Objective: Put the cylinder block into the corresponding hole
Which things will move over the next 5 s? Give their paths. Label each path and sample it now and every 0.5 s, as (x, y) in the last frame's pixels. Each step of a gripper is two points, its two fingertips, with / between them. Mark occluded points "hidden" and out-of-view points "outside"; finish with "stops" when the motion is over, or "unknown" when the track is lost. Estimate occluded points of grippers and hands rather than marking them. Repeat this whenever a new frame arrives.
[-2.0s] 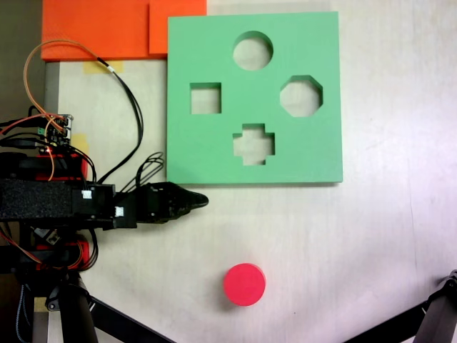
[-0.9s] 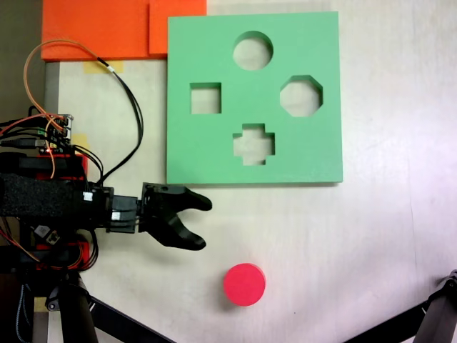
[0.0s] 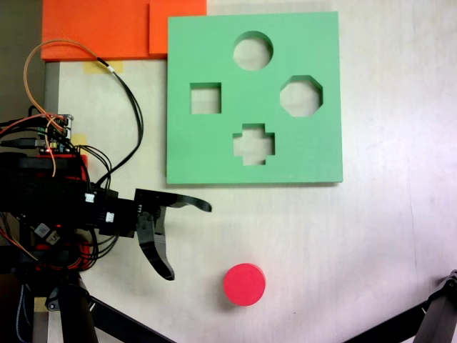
red cylinder block: (244, 284) (244, 284) (244, 284) (243, 292) (243, 294) (250, 306) (248, 305) (241, 299) (226, 274) (216, 212) (216, 164)
black robot gripper: (211, 209)/(173, 279) (223, 226)/(171, 290) (239, 246)/(184, 303) (256, 271)/(196, 322) (271, 283)/(213, 332) (274, 294)/(239, 335) (271, 292)/(242, 331) (263, 284)/(235, 324) (248, 257)/(223, 303) (230, 188)/(224, 243) (224, 138)/(231, 193)

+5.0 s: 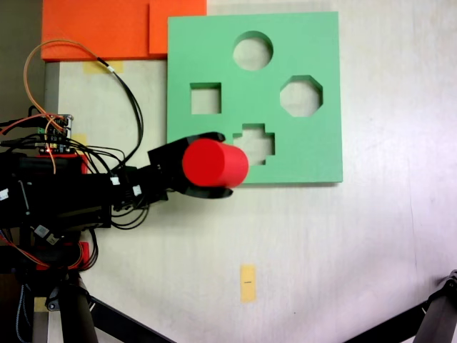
red cylinder block: (216, 164) (229, 110) (234, 87) (239, 64) (244, 44) (246, 38) (247, 37) (248, 37) (249, 38) stops
black robot gripper: (224, 138)/(231, 193) (231, 87)/(251, 136) (235, 65)/(257, 110) (239, 44)/(263, 83) (243, 25)/(269, 61) (244, 19)/(271, 50) (245, 19)/(272, 49) (244, 19)/(273, 51) (244, 19)/(273, 54) (243, 19)/(273, 54) (244, 19)/(275, 58)

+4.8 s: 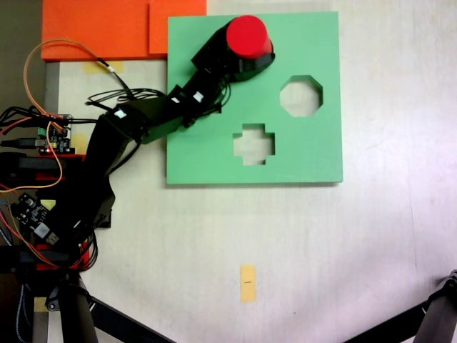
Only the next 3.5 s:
black robot gripper: (243, 19)/(274, 54) (244, 20)/(276, 64) (238, 26)/(271, 74) (213, 61)/(243, 108) (211, 139)/(217, 173) (213, 213)/(204, 228) (208, 209)/(208, 211) (207, 207)/(208, 207)

